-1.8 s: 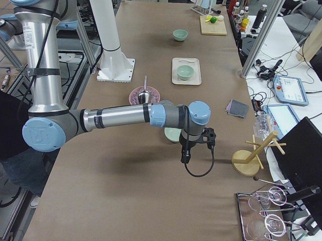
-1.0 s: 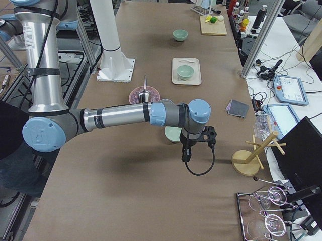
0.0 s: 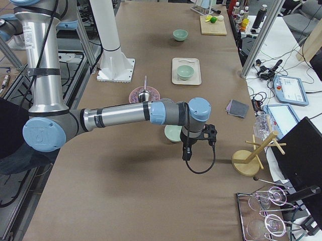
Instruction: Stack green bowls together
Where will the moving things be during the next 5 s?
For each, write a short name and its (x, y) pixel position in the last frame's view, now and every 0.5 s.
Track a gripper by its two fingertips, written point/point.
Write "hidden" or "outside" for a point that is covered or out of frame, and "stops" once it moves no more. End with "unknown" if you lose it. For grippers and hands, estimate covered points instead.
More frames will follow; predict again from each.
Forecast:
robot's left gripper: outside outside outside outside outside outside outside (191, 1)/(190, 6) (190, 13)/(189, 17) (186, 23)/(185, 27) (183, 29)/(182, 33)

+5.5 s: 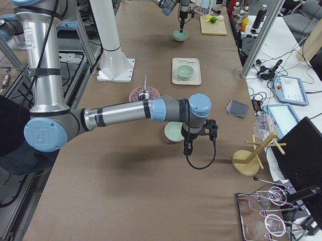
green bowl: (180, 35) (187, 32) (194, 29) (197, 29) (198, 30) (196, 33) (194, 39) (192, 45) (190, 54) (188, 62) (187, 66)
robot's left gripper: (181, 33)/(181, 33) (185, 26)/(185, 26) (193, 24)/(193, 24) (194, 27)/(195, 27) (195, 28)/(195, 28) (195, 28)/(195, 28) (194, 30)/(194, 30) (190, 42)/(190, 43) (190, 56)/(190, 56) (186, 61)/(186, 61) (184, 64)/(185, 64)
robot's right gripper: (186, 136)/(186, 152) (187, 130)/(187, 147) (183, 124)/(185, 139) (176, 131)/(180, 145) (175, 139)/(178, 152) (177, 143)/(178, 145) (180, 137)/(180, 138) (186, 127)/(186, 128) (189, 121)/(190, 121) (190, 117)/(190, 118) (190, 115)/(190, 116)

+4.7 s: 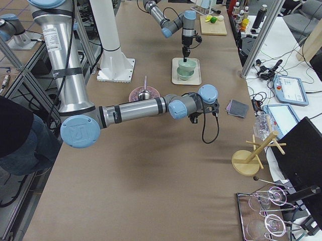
robot's left gripper: (185, 62)/(185, 62) (184, 64)/(185, 64) (185, 64)/(185, 64) (188, 59)/(190, 61) (195, 42)/(198, 44) (196, 32)/(199, 33) stops
robot's right gripper: (190, 116)/(190, 117) (190, 115)/(190, 116) (189, 112)/(189, 113) (190, 107)/(190, 107) (189, 86)/(189, 86) (185, 76)/(185, 76) (186, 72)/(186, 73) (184, 72)/(184, 72) (183, 71)/(183, 72) (185, 72)/(185, 73) (187, 71)/(187, 74)

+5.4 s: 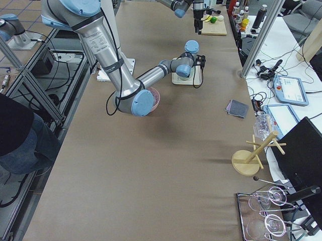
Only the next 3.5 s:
robot's left gripper: (196, 33)/(199, 35) (196, 33)/(199, 35) (202, 22)/(204, 23) (202, 3)/(203, 6) outside outside outside outside
robot's right gripper: (188, 69)/(187, 77) (192, 67)/(191, 78) (205, 84)/(204, 96) (211, 117)/(215, 129) (203, 146)/(208, 161) (189, 149)/(191, 167) (182, 148)/(182, 166) (182, 149)/(183, 167)

